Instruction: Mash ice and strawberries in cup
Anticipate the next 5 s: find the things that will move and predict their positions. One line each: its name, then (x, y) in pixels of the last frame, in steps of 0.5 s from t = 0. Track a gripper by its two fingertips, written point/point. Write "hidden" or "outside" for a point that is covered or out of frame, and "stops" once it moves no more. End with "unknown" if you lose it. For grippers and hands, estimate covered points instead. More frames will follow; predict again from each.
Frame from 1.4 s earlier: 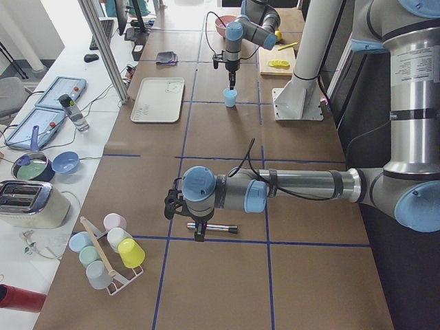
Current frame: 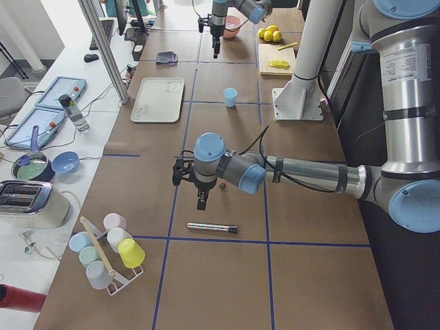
small red strawberry: (222, 186) (222, 186) (222, 186) (222, 186) (222, 186) (222, 186) (222, 184) (224, 176) (224, 140) (222, 107) (222, 91)
robot's left gripper: (202, 205)/(205, 184) (218, 182)/(217, 164) (225, 184)/(223, 168) (225, 192)/(223, 176) (224, 193)/(222, 178) (223, 193)/(222, 179) (222, 190)/(221, 182) (223, 181)/(223, 175) (225, 144)/(224, 139) (224, 104)/(223, 100) (223, 94)/(221, 90)
robot's right gripper: (215, 57)/(213, 48) (207, 37)/(206, 31) (206, 32)/(205, 25) (206, 32)/(205, 25) (206, 32)/(205, 25) (206, 32)/(205, 25) (206, 32)/(205, 25) (205, 30)/(204, 23) (206, 22)/(205, 15) (211, 11)/(208, 4) (213, 9)/(211, 4)

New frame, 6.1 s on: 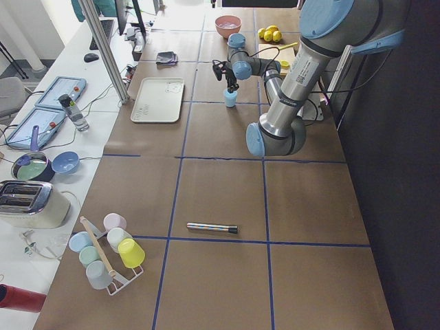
robot's left gripper: (232, 93)/(230, 89) (233, 94)/(230, 87) (230, 95)/(226, 82) (218, 109)/(215, 96) (210, 142)/(211, 127) (207, 181)/(211, 164) (200, 209)/(204, 191) (200, 229)/(203, 210) (200, 235)/(202, 215) stops

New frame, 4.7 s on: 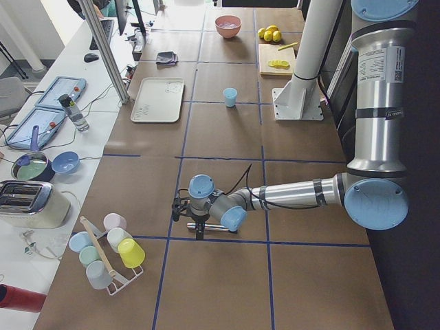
steel muddler with black tip: (212, 228) (212, 227) (212, 227) (212, 227) (209, 216) (199, 183) (189, 151) (194, 124) (198, 96) (205, 84) (212, 76)
robot's left gripper: (200, 236)/(201, 216) (201, 236)/(202, 216) (203, 238)/(204, 218) (203, 235)/(204, 221) (202, 227)/(202, 221) (191, 191)/(193, 186) (178, 151)/(180, 145) (177, 112)/(180, 107) (185, 92)/(188, 87) (203, 67)/(207, 64) (205, 69)/(209, 66)

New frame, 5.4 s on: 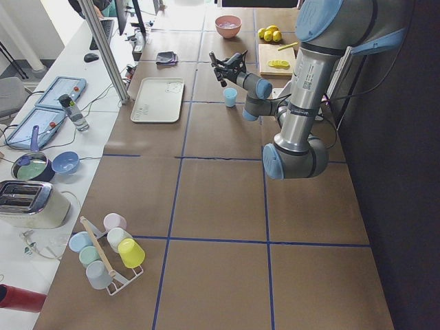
steel muddler with black tip: (218, 69) (220, 72) (221, 75) (223, 78) (224, 80) (224, 82) (225, 83) (225, 82) (225, 82) (225, 77) (218, 77)
robot's left gripper: (212, 65)/(216, 61) (217, 71)/(221, 67) (217, 74)/(220, 71) (217, 73)/(221, 69) (218, 74)/(221, 71) (217, 78)/(221, 75) (220, 78)/(223, 75) (220, 77)/(224, 74) (221, 78)/(224, 74) (220, 74)/(223, 71) (218, 57)/(221, 53)

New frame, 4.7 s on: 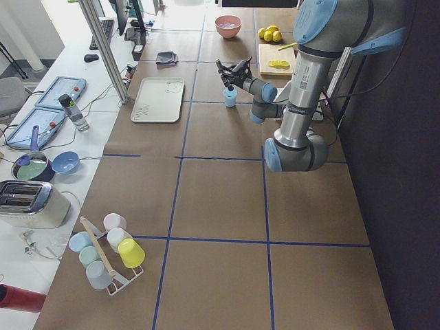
steel muddler with black tip: (225, 76) (214, 78) (203, 81) (195, 108) (194, 140) (208, 167) (213, 186) (217, 203) (216, 214) (214, 222) (213, 224)
robot's left gripper: (219, 71)/(222, 67) (215, 52)/(219, 48) (199, 69)/(203, 65) (178, 106)/(181, 101) (183, 141)/(184, 135) (200, 169)/(200, 163) (208, 192)/(208, 186) (210, 206)/(210, 200) (209, 222)/(209, 215) (206, 228)/(206, 221) (201, 231)/(202, 224)

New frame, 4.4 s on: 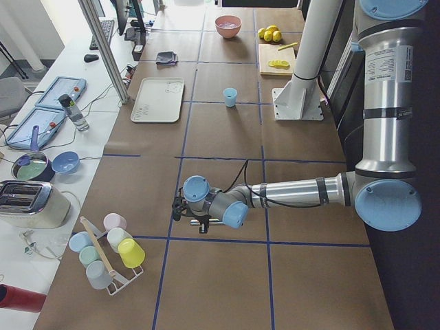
robot's left gripper: (207, 227)/(207, 220) (202, 231)/(202, 224) (201, 230)/(202, 223) (203, 230)/(204, 224) (203, 234)/(205, 220) (197, 225)/(201, 205) (191, 232)/(198, 210) (189, 248)/(196, 223) (196, 251)/(200, 225) stops

